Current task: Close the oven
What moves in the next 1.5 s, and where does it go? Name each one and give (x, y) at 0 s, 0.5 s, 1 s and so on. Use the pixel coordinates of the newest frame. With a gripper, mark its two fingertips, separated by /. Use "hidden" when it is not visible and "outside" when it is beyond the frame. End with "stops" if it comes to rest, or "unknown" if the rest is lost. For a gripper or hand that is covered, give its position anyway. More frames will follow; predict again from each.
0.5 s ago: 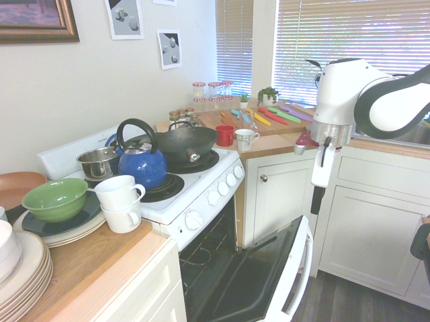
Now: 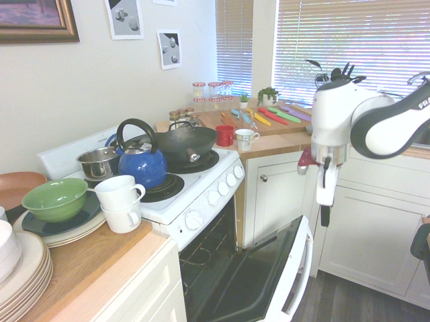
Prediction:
robot gripper: (325, 226)/(325, 224) (341, 291)/(341, 288) (325, 318)/(325, 315) (289, 318)/(290, 315)

